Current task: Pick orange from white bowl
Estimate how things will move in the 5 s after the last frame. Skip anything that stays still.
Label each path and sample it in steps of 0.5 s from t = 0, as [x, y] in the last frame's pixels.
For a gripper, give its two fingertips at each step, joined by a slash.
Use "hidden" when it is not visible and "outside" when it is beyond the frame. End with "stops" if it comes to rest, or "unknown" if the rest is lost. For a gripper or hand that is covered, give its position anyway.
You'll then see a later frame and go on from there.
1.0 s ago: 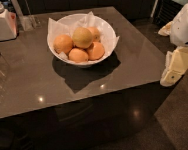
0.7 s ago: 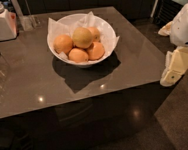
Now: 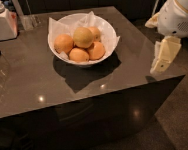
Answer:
robot gripper: [154, 72]/[147, 25] [138, 62]/[127, 18] [130, 55]/[118, 15] [123, 54]/[110, 16] [113, 53]/[99, 18] [105, 52]/[91, 20] [98, 50]/[83, 21] [93, 51]/[79, 24] [87, 51]/[77, 27] [87, 50]/[78, 26] [86, 48]/[79, 24]

